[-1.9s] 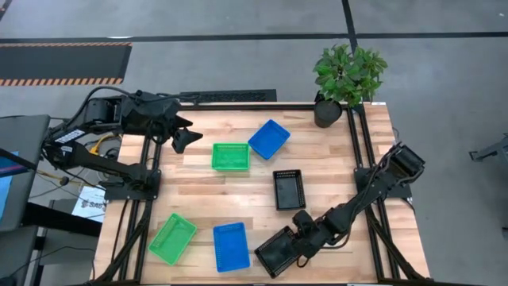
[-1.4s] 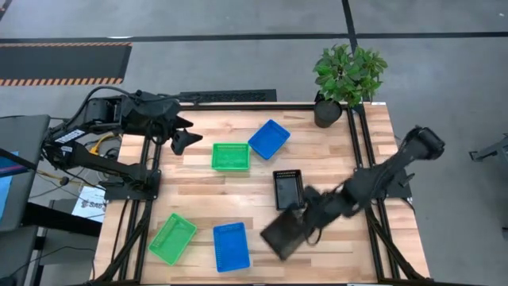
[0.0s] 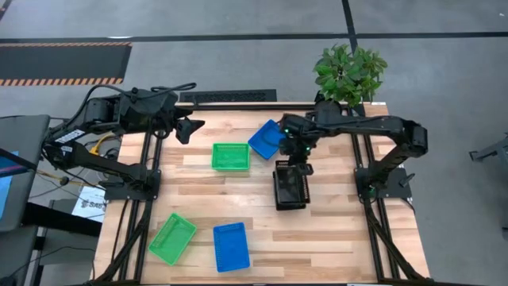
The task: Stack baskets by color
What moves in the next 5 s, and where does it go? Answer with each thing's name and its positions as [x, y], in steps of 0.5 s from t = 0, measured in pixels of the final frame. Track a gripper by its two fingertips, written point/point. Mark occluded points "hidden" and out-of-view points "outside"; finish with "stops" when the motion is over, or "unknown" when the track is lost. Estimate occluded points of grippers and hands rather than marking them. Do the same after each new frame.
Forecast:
blue plastic basket: [231, 247] [231, 247] [231, 247] [231, 247] [231, 247] [231, 247] [231, 247] [231, 247] [232, 247] [235, 244] [233, 228]
robot's left gripper: [193, 112]/[204, 122] [193, 113]/[204, 122] [193, 113]/[204, 122] [193, 113]/[204, 122] [193, 112]/[204, 122] [188, 127]/[198, 137] [180, 155]/[189, 168] [185, 163]/[193, 176] [187, 158]/[197, 170] [188, 158]/[197, 169] [186, 152]/[193, 163]
robot's right gripper: [288, 166]/[288, 165] [290, 170]/[289, 169] [287, 170]/[286, 169] [287, 169]/[286, 167] [290, 176]/[289, 172] [286, 168]/[287, 157] [253, 198]/[255, 187] [228, 224]/[228, 212] [235, 231]/[234, 219] [242, 226]/[242, 224] [242, 213]/[242, 213]

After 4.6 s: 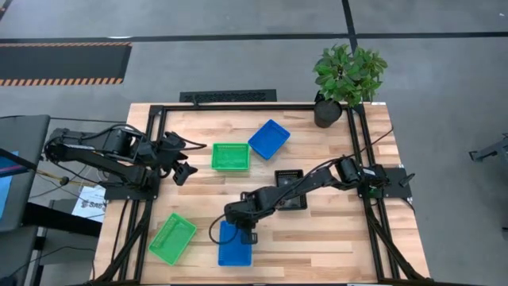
blue plastic basket: [236, 243] [232, 224] [230, 150] [248, 130] [261, 117] [255, 129] [258, 134] [267, 133] [268, 133] [270, 137] [271, 137]
robot's left gripper: [188, 158]/[197, 169] [184, 145]/[191, 156] [174, 122]/[179, 134] [176, 109]/[184, 119] [192, 95]/[201, 104] [194, 92]/[203, 100] [194, 93]/[203, 101] [192, 90]/[202, 97] stops
robot's right gripper: [242, 225]/[242, 224] [240, 206]/[240, 206] [244, 141]/[244, 140] [266, 109]/[266, 109] [275, 108]/[276, 107] [265, 115]/[265, 115] [273, 134]/[273, 134] [281, 124]/[281, 124] [279, 126]/[280, 125] [284, 131]/[285, 130] [283, 130]/[285, 128]

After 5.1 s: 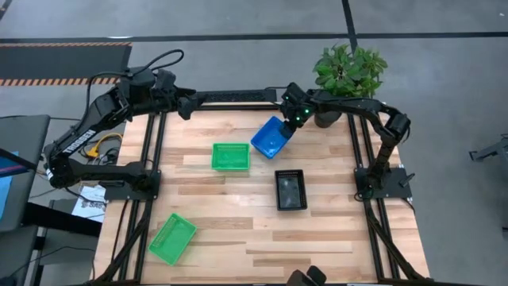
green plastic basket: [172, 239] [172, 239] [172, 239] [172, 239] [172, 239] [172, 239] [182, 242] [199, 241] [216, 235] stops
robot's left gripper: [195, 92]/[205, 98] [190, 114]/[199, 122] [181, 150]/[188, 161] [181, 186]/[189, 199] [165, 201]/[175, 213] [168, 210]/[178, 223] [183, 222]/[190, 230] [220, 213]/[223, 215] [240, 205]/[243, 208] [209, 190]/[216, 198] [191, 186]/[198, 194]
robot's right gripper: [282, 132]/[285, 129] [276, 125]/[282, 119] [265, 164]/[271, 156] [268, 207]/[273, 197] [274, 218]/[280, 208] [273, 220]/[279, 210] [275, 222]/[280, 212] [273, 221]/[278, 212] [273, 220]/[281, 210] [247, 215]/[255, 207] [231, 225]/[237, 216]

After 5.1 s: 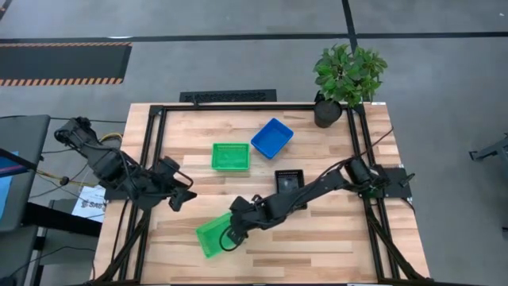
green plastic basket: [220, 234] [229, 238] [229, 191] [224, 158] [229, 153] [233, 156] stops
robot's left gripper: [190, 187]/[197, 194] [189, 186]/[196, 194] [182, 170]/[188, 177] [169, 141]/[173, 145] [169, 139]/[173, 143] [168, 139]/[173, 142] [170, 143]/[174, 149] [175, 141]/[179, 153] [187, 171]/[180, 184] [188, 184]/[179, 195] [194, 191]/[186, 203]
robot's right gripper: [232, 225]/[238, 217] [238, 225]/[240, 222] [242, 180]/[242, 180] [244, 143]/[245, 143] [244, 150]/[245, 150] [243, 150]/[250, 150] [249, 138]/[260, 133] [304, 140]/[309, 127] [317, 162]/[319, 152] [334, 171]/[328, 158] [316, 177]/[316, 164]

